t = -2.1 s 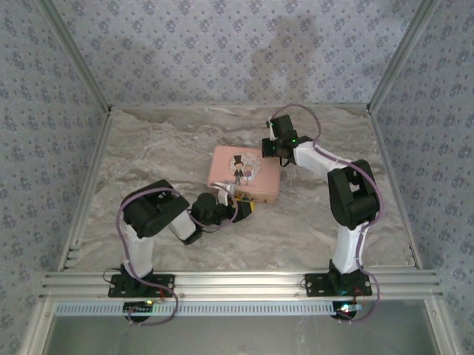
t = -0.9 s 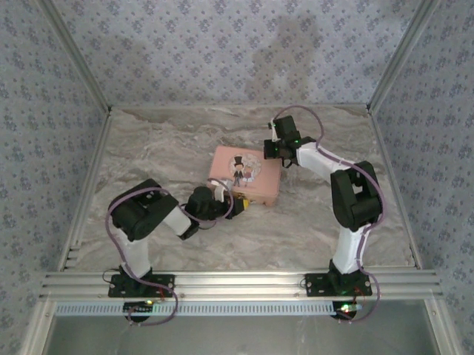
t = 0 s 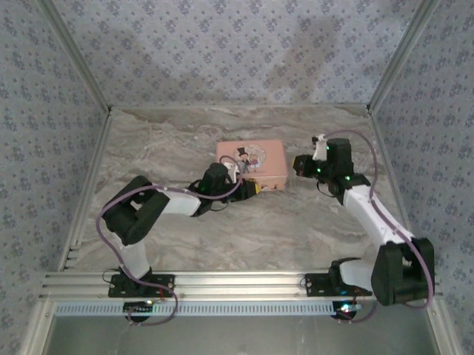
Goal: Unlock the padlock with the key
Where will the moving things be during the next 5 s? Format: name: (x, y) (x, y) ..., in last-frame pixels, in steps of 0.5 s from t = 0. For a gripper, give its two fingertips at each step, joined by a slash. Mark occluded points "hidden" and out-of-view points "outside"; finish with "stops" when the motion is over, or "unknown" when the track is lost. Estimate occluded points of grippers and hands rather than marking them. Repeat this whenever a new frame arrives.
pink box with cartoon couple: (252, 166) (253, 162) (253, 160) (253, 159) (253, 158) (253, 158) (252, 157) (251, 157) (250, 156) (248, 154) (247, 152)
small teal padlock: (258, 189) (261, 183) (261, 182) (261, 181) (260, 179) (259, 178) (259, 178) (258, 178) (257, 178) (256, 175) (254, 172)
small silver key: hidden (292, 177) (287, 189) (277, 190) (269, 186) (265, 184) (263, 184) (262, 184) (260, 184) (258, 181) (257, 178)
robot's left gripper: (257, 189)/(258, 189) (260, 184)/(261, 184) (260, 184)/(261, 183) (260, 182)/(261, 181) (260, 180)/(261, 179) (259, 180)/(260, 180) (258, 180)/(259, 179) (258, 179)/(258, 178) (257, 179)/(257, 178) (256, 176)/(256, 175) (254, 172)/(255, 171)
robot's right gripper: (294, 161)/(294, 161) (295, 179)/(295, 179) (290, 190)/(290, 191) (279, 193)/(279, 193) (272, 188)/(272, 189) (267, 186)/(268, 186) (266, 188)/(266, 188) (264, 186)/(265, 186) (262, 186)/(262, 186) (261, 183)/(261, 183) (259, 179)/(259, 180)

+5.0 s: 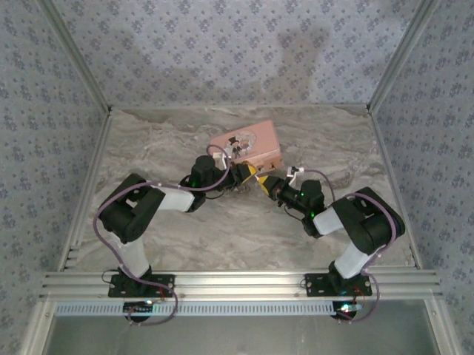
pink box with cartoon couple: (247, 152) (247, 152) (247, 152) (247, 152) (249, 155) (255, 160) (260, 164) stops
small teal padlock: (254, 172) (254, 173) (255, 173) (255, 173) (257, 178) (260, 184) (263, 187) (263, 188) (263, 189) (262, 189) hidden
small silver key: (257, 177) (257, 177) (257, 176) (257, 176) (259, 181) (262, 187) hidden hidden hidden hidden hidden
robot's left gripper: (254, 172)/(255, 171) (256, 174)/(257, 173) (256, 173)/(256, 172) (256, 174)/(257, 174) (258, 179)/(258, 178) (260, 185)/(261, 184) (263, 188)/(264, 187) stops
robot's right gripper: (259, 179)/(259, 180) (260, 177)/(260, 178) (258, 176)/(258, 176) (258, 177)/(258, 177) (259, 182)/(260, 182) (261, 188)/(263, 191) (272, 198)/(276, 201) (269, 205)/(277, 204) (262, 199)/(273, 196) (259, 196)/(267, 192) (261, 196)/(266, 193)

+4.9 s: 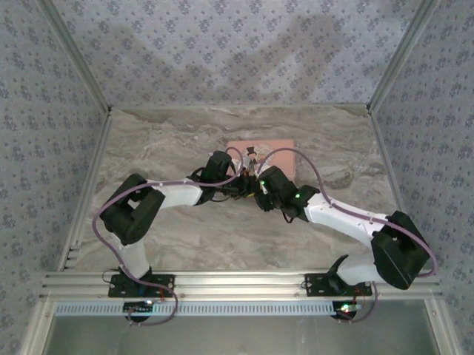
small teal padlock: hidden hidden hidden (261, 189) (260, 190) (259, 192) (255, 194) (252, 197) stops
robot's left gripper: (263, 190)/(264, 189) (261, 189)/(262, 188) (261, 189)/(262, 189) (261, 189)/(262, 189) (261, 189)/(262, 188) (258, 192)/(261, 190) (250, 201)/(256, 197) (246, 199)/(250, 197) stops
robot's right gripper: (259, 196)/(267, 192) (262, 194)/(263, 194) (259, 197)/(266, 194) (259, 195)/(268, 191) (262, 197)/(263, 196) (259, 200)/(260, 200) (254, 208)/(254, 208) (252, 207)/(253, 207) (253, 207)/(253, 207) (256, 211)/(262, 208) (261, 209)/(267, 207)

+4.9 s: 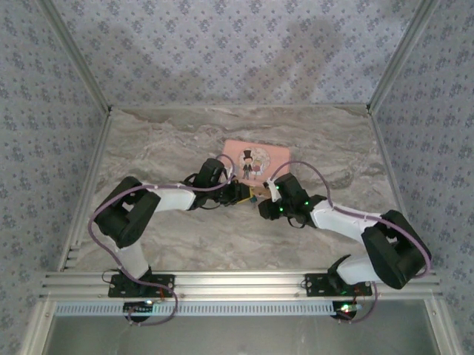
robot's left gripper: (249, 197)/(252, 196) (246, 198)/(249, 196) (231, 201)/(237, 197) (221, 194)/(228, 190) (220, 193)/(227, 189) (221, 190)/(227, 186) (216, 183)/(222, 178) (217, 176)/(224, 171) (220, 175)/(226, 171) (220, 174)/(227, 169) (221, 171)/(227, 167)
robot's right gripper: (261, 208)/(267, 206) (261, 209)/(268, 207) (252, 212)/(260, 208) (247, 203)/(254, 200) (249, 203)/(255, 201) (253, 204)/(253, 204) (259, 206)/(259, 205) (260, 205)/(261, 205) (258, 205)/(259, 204) (257, 201)/(257, 201) (256, 199)/(256, 199)

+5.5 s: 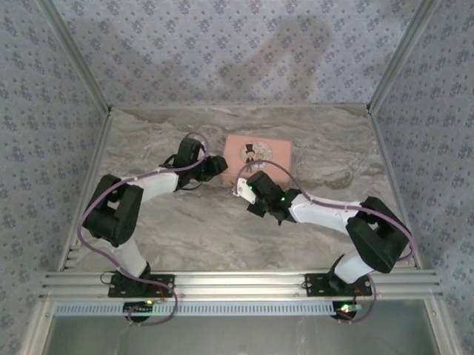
pink box with cartoon couple: (257, 163) (261, 163) (264, 162) (267, 160) (263, 166) stops
robot's right gripper: (252, 196)/(252, 196) (253, 191)/(253, 190) (268, 189)/(268, 189) (276, 194)/(276, 194) (256, 200)/(257, 200) (255, 204)/(255, 204) (263, 203)/(274, 199) (255, 205)/(266, 201) (259, 203)/(262, 202) (261, 206)/(261, 205) (262, 206)/(262, 205)

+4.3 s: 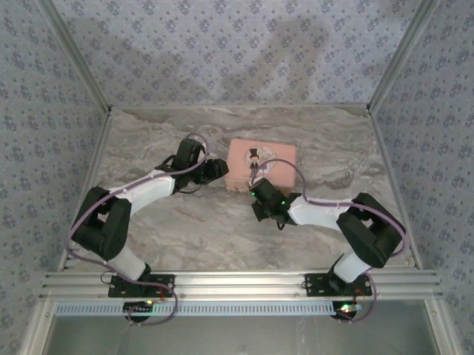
robot's left gripper: (220, 174)/(227, 170) (219, 174)/(226, 170) (224, 171)/(231, 167) (225, 171)/(232, 167) (225, 171)/(232, 167) (225, 171)/(232, 167) (225, 171)/(232, 167) (224, 171)/(231, 166) (224, 170)/(231, 166) (210, 166)/(218, 162) (191, 179)/(206, 173)
robot's right gripper: (261, 204)/(262, 203) (261, 207)/(262, 206) (256, 201)/(256, 200) (258, 203)/(266, 196) (258, 205)/(268, 200) (257, 206)/(267, 202) (263, 203)/(263, 203) (259, 205)/(260, 204) (249, 201)/(249, 201) (258, 194)/(258, 193) (312, 194)/(313, 194)

